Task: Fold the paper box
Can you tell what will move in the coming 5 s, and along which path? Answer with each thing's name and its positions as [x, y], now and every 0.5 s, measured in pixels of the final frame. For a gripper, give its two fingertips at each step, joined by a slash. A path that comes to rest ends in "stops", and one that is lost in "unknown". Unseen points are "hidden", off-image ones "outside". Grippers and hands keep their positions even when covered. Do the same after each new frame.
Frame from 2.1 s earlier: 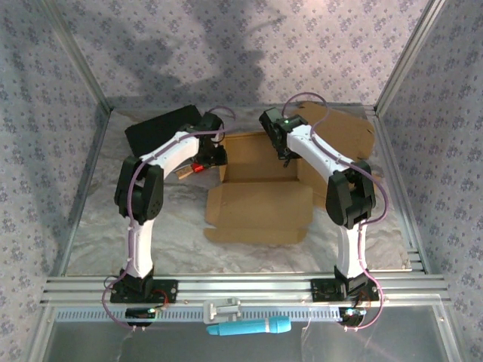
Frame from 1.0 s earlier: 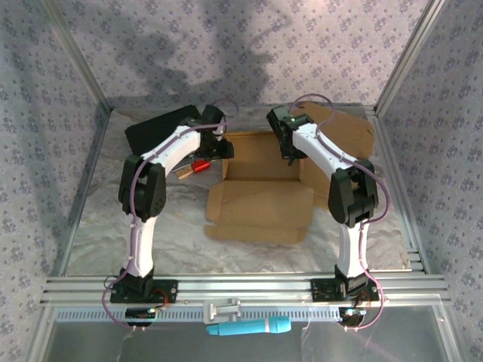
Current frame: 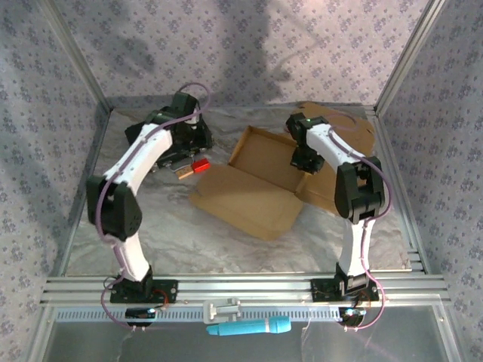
brown cardboard box: [255, 182] [255, 164] [231, 170] [225, 179] [227, 181] [230, 181] [231, 181] [233, 182] [238, 183] [241, 182] [245, 182]
robot's left gripper: [196, 148]/[208, 144] [161, 179]/[167, 176] [185, 191]/[190, 186] [191, 183]/[195, 179] [192, 178]/[197, 174] [197, 174]/[202, 170] [198, 172]/[203, 168] [196, 173]/[204, 168] [171, 177]/[183, 171] [158, 191]/[172, 186] [167, 190]/[184, 186]
robot's right gripper: [308, 172]/[309, 172] [301, 191]/[301, 192] [265, 209]/[265, 210] [247, 218]/[247, 220] [236, 199]/[242, 214] [214, 142]/[233, 151] [198, 153]/[215, 155] [207, 158]/[208, 158] [225, 140]/[226, 141] [246, 149]/[246, 150] [246, 135]/[249, 147]

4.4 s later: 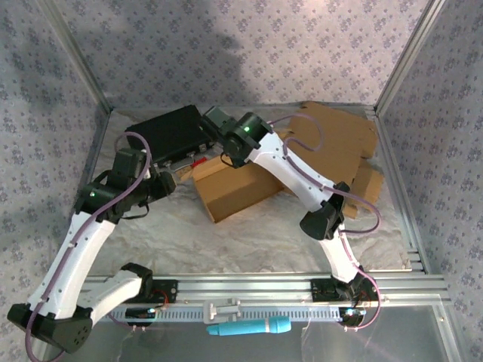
brown cardboard box: [240, 183] [244, 182] [248, 181] [246, 177] [246, 176] [246, 176] [246, 176] [246, 178] [245, 179] [243, 174] [242, 161]
robot's left gripper: [157, 189]/[170, 183] [164, 191]/[180, 187] [174, 179]/[189, 178] [177, 175]/[191, 175] [177, 172]/[189, 167] [188, 161]/[198, 157] [191, 160]/[200, 157] [197, 160]/[202, 159] [196, 159]/[199, 158] [197, 149]/[197, 149] [194, 138]/[195, 138]
robot's right gripper: [242, 147]/[242, 147] [246, 137]/[248, 146] [270, 113]/[284, 128] [300, 141]/[314, 145] [288, 136]/[298, 141] [279, 135]/[286, 139] [277, 135]/[282, 137] [278, 138]/[280, 139] [280, 136]/[280, 136] [276, 142]/[276, 142] [273, 131]/[273, 131]

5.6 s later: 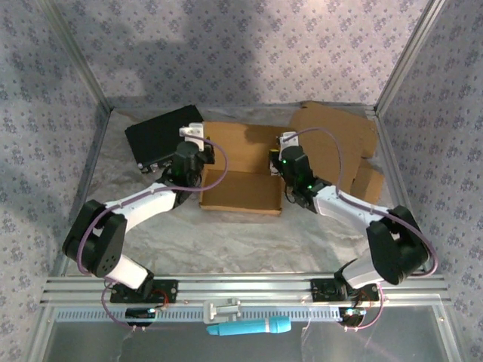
brown cardboard box: [242, 167] [259, 173] [259, 172] [258, 172] [253, 173] [248, 175] [246, 179] [245, 183] stops
robot's left gripper: [205, 137]/[205, 137] [215, 150]/[216, 151] [216, 151]/[217, 151] [213, 145]/[214, 145] [213, 138]/[214, 138] [213, 138]/[215, 139] [213, 146]/[214, 146] [210, 152]/[212, 151] [211, 147]/[212, 146] [212, 148]/[213, 148] [215, 145]/[216, 145]
robot's right gripper: [272, 151]/[278, 150] [269, 165]/[284, 163] [323, 117]/[341, 128] [310, 111]/[322, 124] [292, 135]/[302, 148] [286, 148]/[295, 161] [284, 158]/[292, 171] [280, 166]/[287, 179] [282, 158]/[289, 172] [281, 163]/[289, 179] [284, 159]/[291, 177]

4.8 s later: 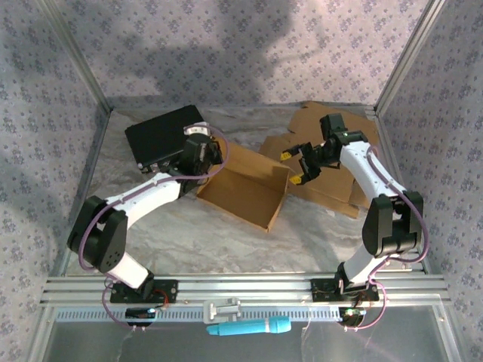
brown cardboard box: [244, 186] [243, 187] [242, 189] [241, 190] [239, 193] [235, 186] [235, 186] [233, 188] [232, 191] [235, 198] [237, 202]
robot's left gripper: [214, 145]/[215, 145] [216, 145]/[216, 145] [216, 146]/[217, 146] [213, 149]/[214, 149] [207, 166]/[209, 166] [202, 187]/[209, 183] [187, 179]/[198, 173] [201, 121]/[212, 120] [200, 164]/[209, 165] [200, 193]/[210, 192] [191, 184]/[203, 180]
robot's right gripper: [282, 161]/[289, 178] [282, 162]/[289, 182] [282, 166]/[286, 189] [280, 168]/[281, 187] [274, 176]/[279, 192] [271, 183]/[279, 195] [270, 180]/[279, 192] [270, 181]/[280, 190] [270, 182]/[280, 190] [275, 184]/[287, 193] [272, 201]/[287, 209]

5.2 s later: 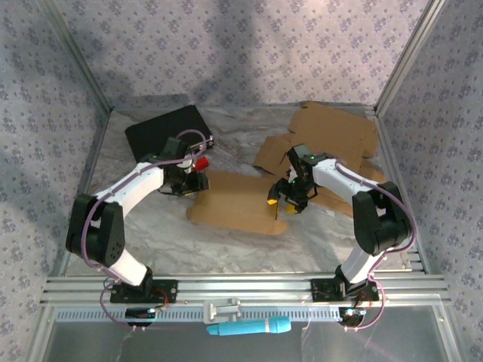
brown cardboard box: [237, 202] [237, 203] [237, 203] [237, 204] [233, 199] [230, 195] [228, 191] [225, 188] [235, 186] [241, 192] [245, 201]
robot's left gripper: [194, 191]/[205, 188] [196, 192]/[205, 190] [198, 196]/[203, 194] [198, 196]/[200, 195] [192, 197]/[193, 196] [189, 196]/[190, 196] [186, 196]/[186, 196] [176, 195]/[183, 190] [211, 172]/[223, 182] [222, 189]/[227, 211] [224, 195]/[225, 217]
robot's right gripper: [271, 203]/[286, 210] [272, 206]/[282, 210] [275, 204]/[286, 209] [276, 196]/[290, 204] [263, 194]/[276, 202] [260, 187]/[272, 196] [249, 179]/[260, 187] [248, 176]/[255, 186] [255, 172]/[260, 184] [264, 185]/[269, 199] [267, 196]/[272, 210]

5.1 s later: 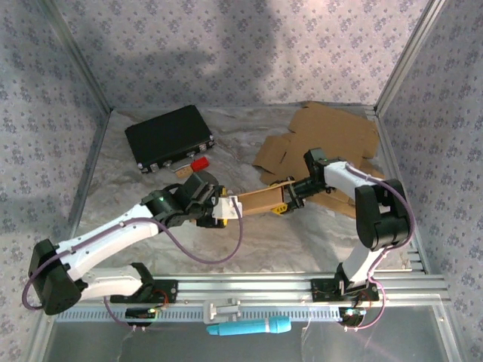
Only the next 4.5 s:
robot's left gripper: [224, 196]/[225, 217] [227, 196]/[228, 214] [226, 194]/[228, 211] [225, 194]/[227, 212] [226, 193]/[228, 211] [225, 192]/[227, 209] stops
robot's right gripper: [267, 197]/[272, 211] [282, 189]/[289, 208] [302, 178]/[314, 194] [278, 193]/[291, 203] [278, 195]/[290, 204] [312, 161]/[323, 163] [287, 187]/[300, 176] [286, 188]/[297, 174] [287, 182]/[291, 177] [286, 182]/[287, 181]

